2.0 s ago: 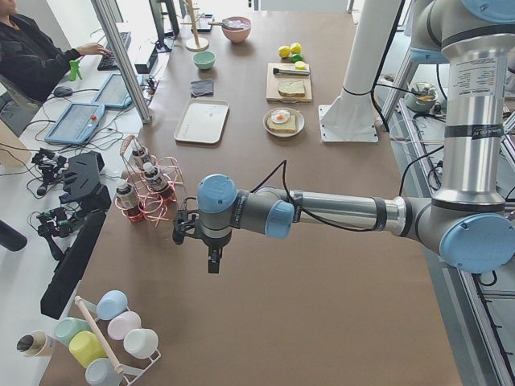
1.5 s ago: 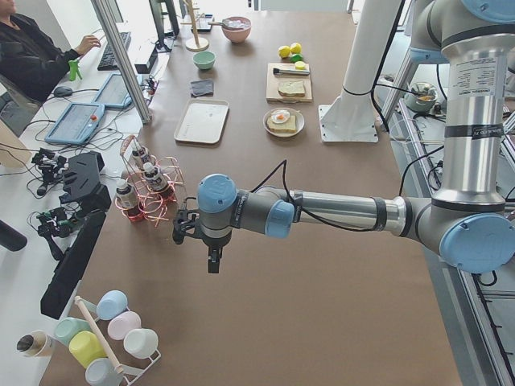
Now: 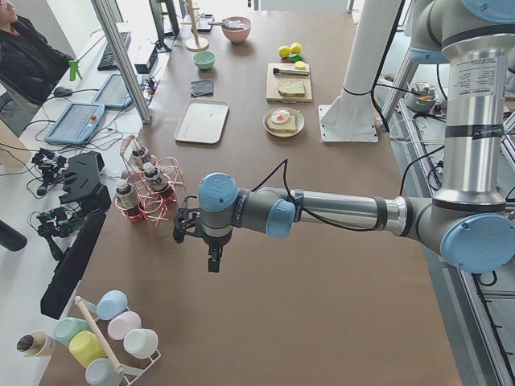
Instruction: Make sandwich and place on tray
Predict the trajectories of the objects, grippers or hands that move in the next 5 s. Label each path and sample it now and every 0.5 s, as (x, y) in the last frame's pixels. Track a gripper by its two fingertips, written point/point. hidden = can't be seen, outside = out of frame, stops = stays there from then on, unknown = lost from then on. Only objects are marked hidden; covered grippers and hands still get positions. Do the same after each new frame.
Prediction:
robot's left gripper: (216, 267)/(219, 239) (217, 268)/(220, 240) (217, 268)/(221, 240) (216, 267)/(220, 239) (216, 268)/(220, 240) (216, 268)/(220, 239) (217, 268)/(222, 239) (222, 270)/(226, 241) (223, 271)/(228, 242) (221, 263)/(225, 235) (216, 238)/(220, 212)

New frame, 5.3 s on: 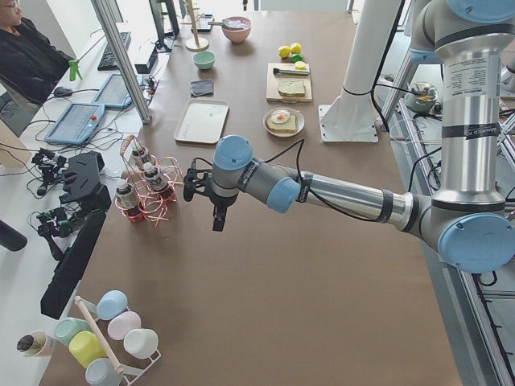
robot's left gripper: (218, 221)/(221, 196) (223, 184)/(225, 160) (233, 160)/(231, 139) (243, 152)/(240, 132) stops
robot's right gripper: (245, 11)/(244, 5) (242, 20)/(242, 15) (248, 31)/(248, 26) (259, 54)/(259, 49) (276, 73)/(274, 68) (284, 79)/(282, 74) (286, 82)/(283, 77) (287, 84)/(285, 79) (287, 86)/(286, 82) (286, 85)/(286, 83) (282, 76)/(282, 75)

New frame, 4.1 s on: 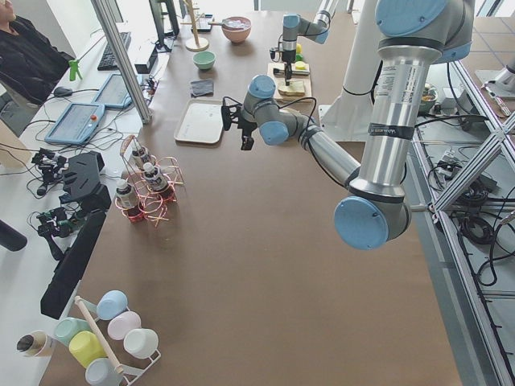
plain bread slice: (291, 88) (288, 86) (284, 83) (281, 81) (282, 93) (284, 105) (285, 113) (284, 114) stops
robot's left gripper: (243, 149)/(239, 130) (243, 149)/(239, 130) (242, 149)/(239, 129) (242, 150)/(239, 130) (242, 151)/(238, 132) (242, 153)/(238, 133) (242, 153)/(238, 134) (242, 154)/(238, 135) (245, 148)/(242, 129) (264, 143)/(259, 126) (281, 142)/(277, 126)
robot's right gripper: (287, 86)/(286, 83) (286, 84)/(285, 83) (281, 74)/(281, 73) (276, 78)/(276, 78) (276, 95)/(275, 94) (278, 105)/(278, 105) (278, 110)/(277, 109) (277, 111)/(276, 107) (271, 101)/(270, 95) (260, 87)/(260, 81) (253, 76)/(253, 71)

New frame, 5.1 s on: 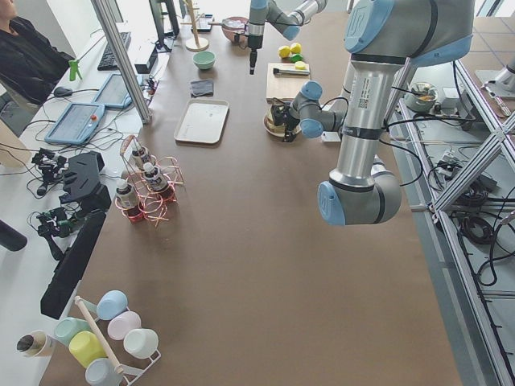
plain bread slice: (282, 117) (282, 117) (282, 117) (278, 115) (269, 109) (258, 104) (221, 101) (205, 106) (198, 110) stops
round white plate: (283, 122) (283, 122) (283, 122) (280, 120) (271, 114) (261, 108) (224, 106) (208, 111) (200, 116) stops
bread slice with fried egg: (282, 121) (282, 121) (282, 121) (278, 119) (269, 114) (259, 108) (221, 106) (206, 111) (199, 116) stops
robot's left gripper: (283, 141)/(279, 126) (283, 142)/(280, 130) (284, 142)/(282, 132) (285, 137)/(284, 135) (283, 127)/(283, 126) (264, 123)/(264, 123) (230, 120)/(230, 120) (213, 127)/(213, 127) (209, 131)/(209, 130) (209, 135)/(203, 124) (219, 137)/(212, 121)

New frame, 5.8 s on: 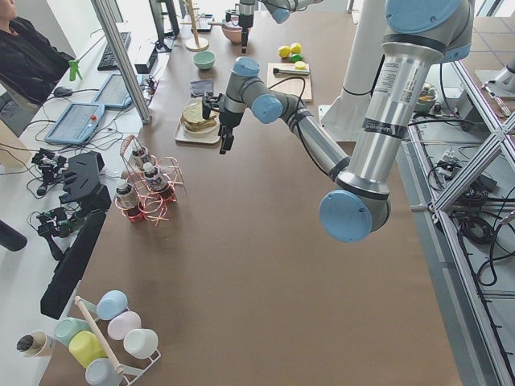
robot's left gripper: (223, 153)/(221, 136) (201, 194)/(207, 174) (206, 239)/(214, 212) (226, 264)/(231, 235) (244, 284)/(248, 254) stops
robot's right gripper: (245, 53)/(245, 47) (244, 32)/(242, 23) (252, 11)/(249, 4) (256, 4)/outside stops

